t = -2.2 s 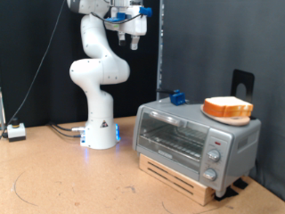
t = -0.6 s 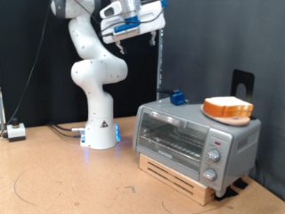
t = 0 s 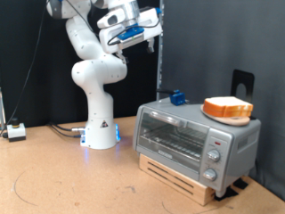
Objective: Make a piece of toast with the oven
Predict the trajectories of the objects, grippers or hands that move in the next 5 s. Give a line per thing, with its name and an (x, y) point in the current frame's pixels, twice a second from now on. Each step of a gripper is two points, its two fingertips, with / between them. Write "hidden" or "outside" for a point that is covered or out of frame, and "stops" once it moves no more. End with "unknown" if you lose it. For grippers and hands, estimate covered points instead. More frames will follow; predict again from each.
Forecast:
glass oven door with handle: (171, 140) (171, 140) (171, 140) (171, 140) (171, 140) (170, 140) (169, 141) (168, 142) (166, 143) (166, 144) (165, 145)
gripper: (128, 62)/(149, 53) (130, 74)/(150, 62) (136, 94)/(155, 83) (139, 98)/(157, 86) (140, 111)/(157, 99) (142, 124)/(159, 113) (140, 128)/(158, 118) (135, 133)/(154, 122) (133, 134)/(153, 123) (129, 136)/(150, 126) (127, 137)/(147, 127)

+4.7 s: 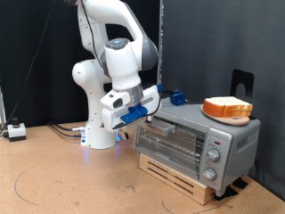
glass oven door with handle: (165, 144) (165, 145) (164, 146) (163, 147) (162, 149) (161, 151) (159, 153) (157, 158) (154, 162) (152, 166) (150, 173)
gripper: (128, 137)/(148, 127) (127, 137)/(147, 127) (124, 140)/(145, 130) (122, 142)/(143, 132) (120, 142)/(141, 132) (120, 145)/(142, 136) (124, 152)/(147, 142) (117, 158)/(140, 149) (105, 169)/(130, 162) (104, 177)/(129, 170) (99, 185)/(124, 179)

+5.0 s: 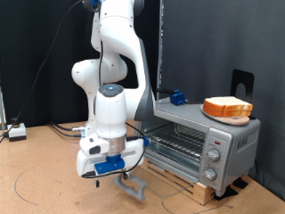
gripper: (99, 185)/(124, 179) (88, 184)/(113, 178) (90, 176)/(115, 167) (111, 151)/(131, 135) (120, 128)/(136, 110) (124, 117)/(139, 99) (152, 97)/(152, 79) (160, 86)/(154, 72) (171, 65)/(158, 57) (173, 54)/(159, 50) (172, 52)/(161, 47)

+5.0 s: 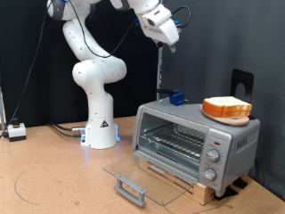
fork with blue grip block: (177, 97) (177, 97) (177, 97) (177, 97) (177, 97) (177, 97) (177, 97) (177, 93) (177, 85) (175, 86) (161, 91)
gripper: (172, 52)/(161, 47) (178, 71)/(166, 68) (176, 84)/(166, 79) (177, 93)/(167, 86) (180, 97)/(169, 91) (181, 102)/(170, 95) (182, 102)/(172, 96) (180, 100)/(174, 97) (181, 90)/(176, 87) (179, 88)/(174, 86) (161, 94)/(159, 91)

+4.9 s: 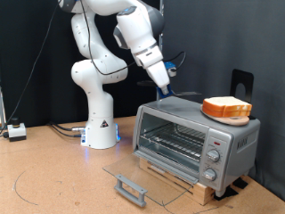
fork with blue grip block: (166, 90) (143, 93) (141, 93) (148, 99) (153, 101) (157, 101) (162, 102) (166, 102) (170, 102) (170, 102) (169, 105)
gripper: (166, 93)/(163, 90) (144, 96)/(143, 93) (138, 97)/(136, 94) (147, 102)/(145, 99) (149, 104)/(146, 100) (157, 104)/(154, 101) (162, 106)/(158, 102) (165, 107)/(161, 103) (170, 106)/(166, 102) (171, 106)/(167, 102) (170, 108)/(166, 104)

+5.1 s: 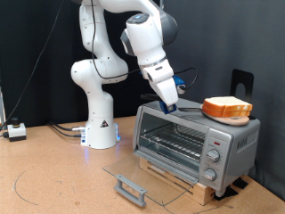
fork with blue grip block: (169, 105) (171, 104) (172, 103) (172, 103) (172, 102) (172, 102) (172, 101) (174, 99) (180, 99) (190, 98) (195, 102)
gripper: (170, 109)/(166, 105) (171, 108)/(168, 104) (173, 107)/(169, 103) (173, 106)/(169, 102) (172, 107)/(169, 103) (172, 106)/(168, 102) (172, 105)/(168, 101) (174, 103)/(170, 99) (180, 103)/(176, 99) (189, 101)/(185, 98) (195, 106)/(191, 103)

